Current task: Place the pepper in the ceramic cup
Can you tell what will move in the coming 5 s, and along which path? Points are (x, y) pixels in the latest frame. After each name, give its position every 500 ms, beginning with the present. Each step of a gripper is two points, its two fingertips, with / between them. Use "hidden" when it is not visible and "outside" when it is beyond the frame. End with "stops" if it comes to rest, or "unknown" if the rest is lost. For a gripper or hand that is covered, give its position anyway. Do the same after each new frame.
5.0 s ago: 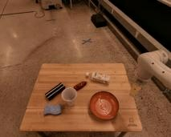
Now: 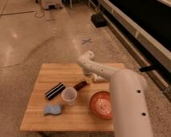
dark red pepper: (80, 86) (80, 86) (80, 86) (80, 86) (80, 86) (81, 84) (81, 83) (82, 81) (83, 80) (83, 78) (84, 77)
white plastic bottle: (100, 77) (100, 77) (101, 73) (101, 72) (102, 74) (102, 75) (102, 76) (102, 77) (102, 78) (102, 79) (103, 80)
robot's right gripper: (88, 81)/(89, 76) (88, 78)/(89, 76) (90, 74)/(90, 72) (89, 76)/(90, 66) (89, 79)/(89, 67) (85, 84)/(83, 72) (81, 86)/(79, 74) (80, 88)/(78, 80) (80, 81)/(80, 80) (83, 78)/(83, 77) (84, 76)/(84, 75)

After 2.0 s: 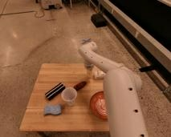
dark red pepper: (80, 86) (81, 84) (81, 83) (82, 81) (83, 80) (83, 78) (84, 77) (82, 77) (80, 78) (79, 78) (77, 78)
white plastic bottle: (102, 74) (102, 75) (102, 76) (102, 77) (102, 78) (102, 79) stops
robot's right gripper: (89, 79)/(89, 67) (85, 84)/(83, 72) (81, 86)/(79, 74) (80, 88)/(78, 80) (80, 81)/(80, 80) (83, 78)/(83, 77) (84, 76)/(84, 75) (82, 76)/(82, 75) (80, 77)/(80, 76) (78, 77)/(78, 76) (77, 77)/(77, 76)

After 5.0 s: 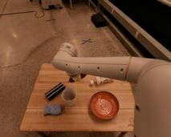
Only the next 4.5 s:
dark red pepper: (77, 78) (76, 78) (72, 78) (69, 80) (68, 82) (68, 85) (68, 87) (68, 87) (68, 87) (69, 90)
robot's right gripper: (77, 77)/(77, 76) (76, 79)/(76, 74) (71, 78)/(71, 77) (69, 80)/(69, 79) (68, 83)/(67, 82) (67, 86)/(67, 85) (68, 89)/(67, 84) (68, 92)/(66, 81) stops

